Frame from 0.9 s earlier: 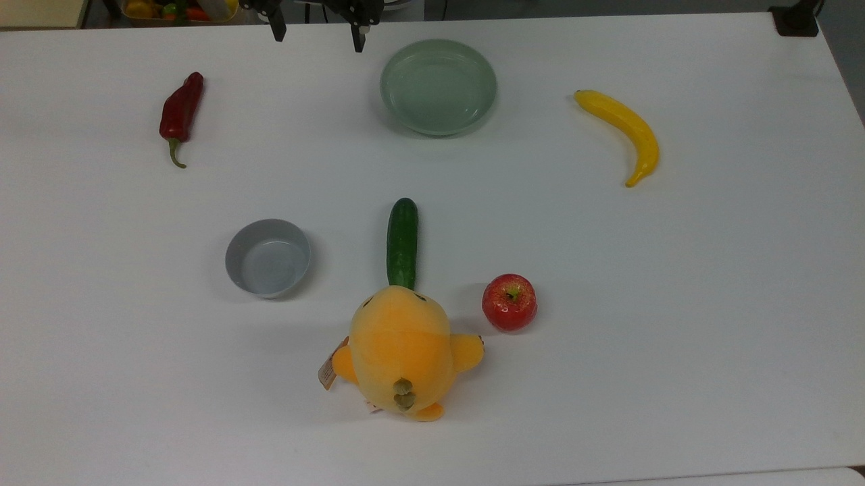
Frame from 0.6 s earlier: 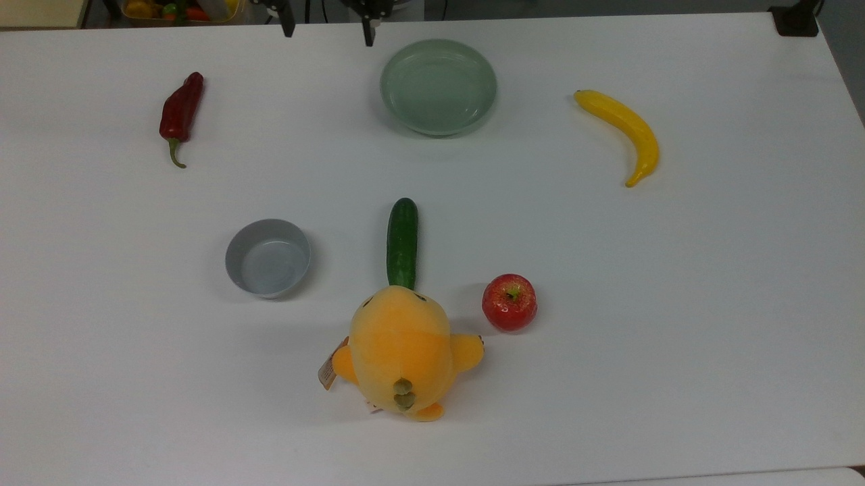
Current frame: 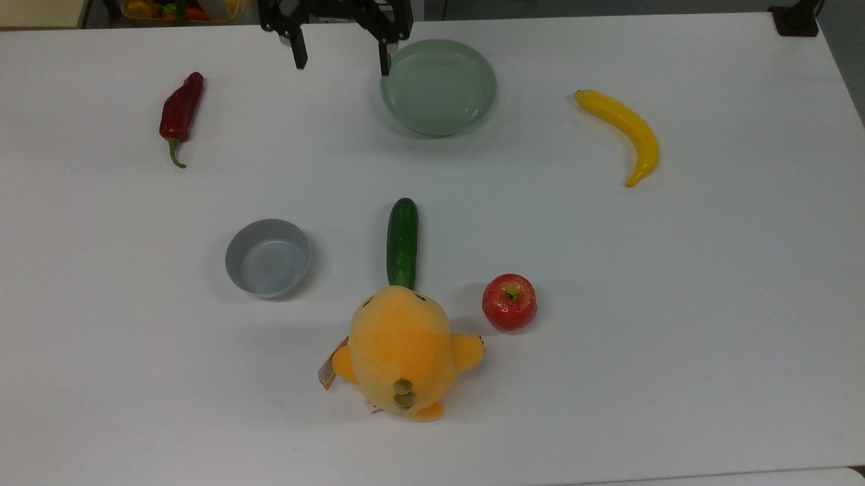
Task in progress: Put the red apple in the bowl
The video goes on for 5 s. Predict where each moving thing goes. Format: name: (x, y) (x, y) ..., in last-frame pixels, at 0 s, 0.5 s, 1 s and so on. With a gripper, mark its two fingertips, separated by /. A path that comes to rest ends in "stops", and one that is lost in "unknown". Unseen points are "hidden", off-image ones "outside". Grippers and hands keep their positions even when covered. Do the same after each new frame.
red apple: (510, 302) (510, 302) (510, 302) (510, 302) (510, 302) (510, 302) (507, 303) (513, 299) (490, 243) (411, 176) (322, 193)
gripper: (304, 64)/(381, 70) (353, 144)/(428, 153) (448, 213)/(519, 223) (487, 251)/(556, 259) (478, 281)/(543, 290) (480, 290)/(544, 298) (483, 298)/(534, 304) (490, 299)/(537, 304) (476, 250)/(529, 255) (380, 161)/(434, 166) (268, 154)/(319, 164)

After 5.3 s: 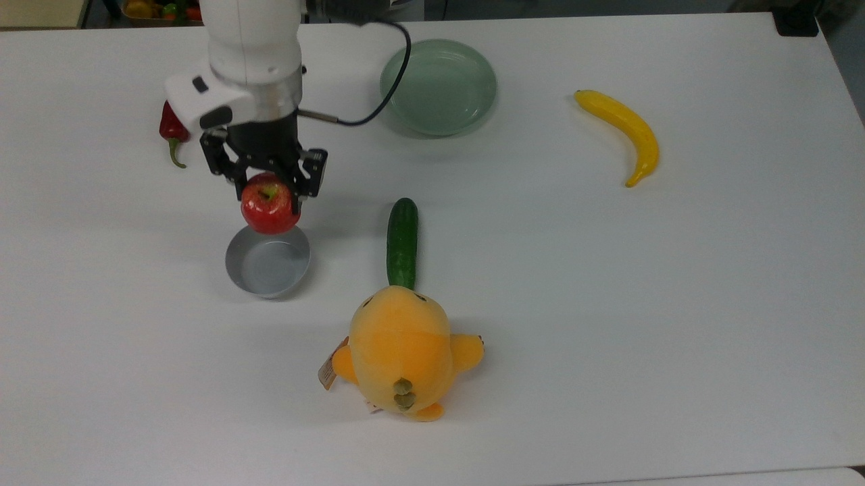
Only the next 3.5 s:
red apple: (270, 203) (268, 249) (263, 251) (260, 260) stops
gripper: (246, 192)/(293, 203) (244, 241)/(289, 251) (234, 238)/(297, 253) (235, 175)/(303, 191) (322, 77)/(396, 86) (320, 45)/(394, 53) (323, 52)/(396, 60) (324, 52)/(397, 60)

